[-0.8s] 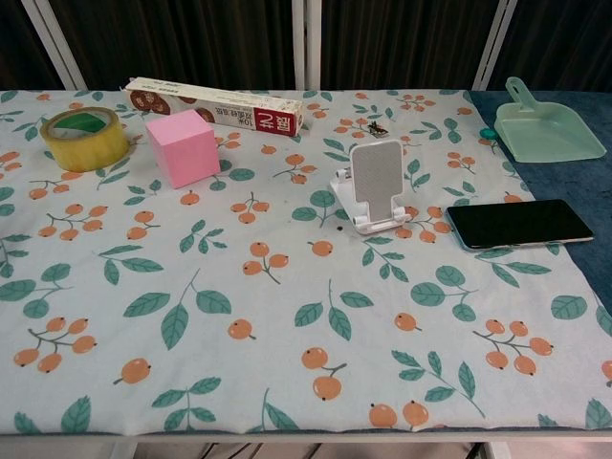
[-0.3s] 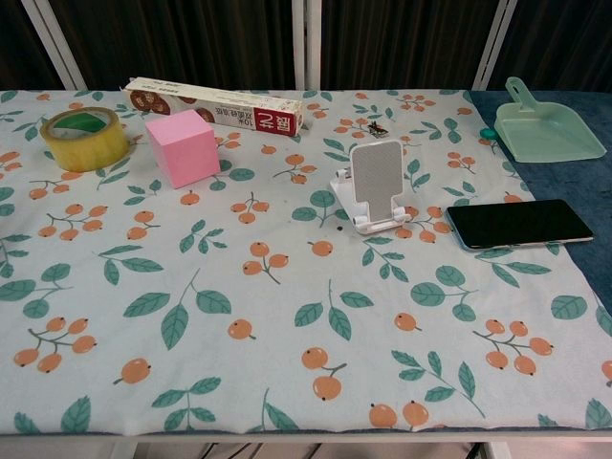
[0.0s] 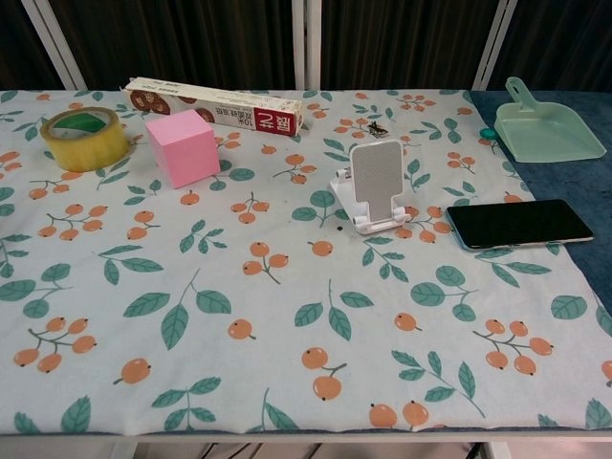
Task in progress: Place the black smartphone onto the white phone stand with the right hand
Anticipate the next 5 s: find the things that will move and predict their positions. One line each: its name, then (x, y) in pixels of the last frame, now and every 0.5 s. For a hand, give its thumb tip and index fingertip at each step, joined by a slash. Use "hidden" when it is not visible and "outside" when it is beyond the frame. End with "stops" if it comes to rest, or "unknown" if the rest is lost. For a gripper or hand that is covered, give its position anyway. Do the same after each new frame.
black smartphone: (517, 224) (517, 224) (517, 224) (517, 224) (517, 224) (517, 224) (517, 223) (514, 215) (511, 206) (509, 147) (473, 53)
right robot hand: outside (610, 207)/(589, 137) (593, 237)/(533, 165) (570, 253)/(508, 183) (558, 255)/(501, 189) (553, 251)/(499, 194) (547, 248)/(499, 198) (543, 236)/(497, 192) (540, 227)/(496, 185) (538, 171)/(492, 124) (517, 59)/(458, 21)

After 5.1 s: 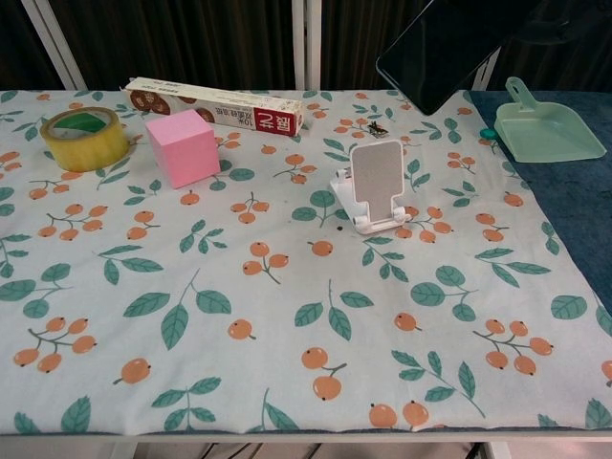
black smartphone: (461, 34) (447, 75) (431, 102) (406, 119) (396, 133) (383, 133) (380, 137) (381, 144) (382, 148) stops
right robot hand: (510, 34)/(447, 0) (492, 52)/(404, 65) (465, 81)/(388, 105) (439, 97)/(365, 122) (429, 111)/(357, 138) (417, 113)/(345, 140) (414, 117)/(342, 143) (414, 124)/(342, 150) (416, 128)/(344, 154) (412, 132)/(339, 158) (423, 129)/(327, 160)

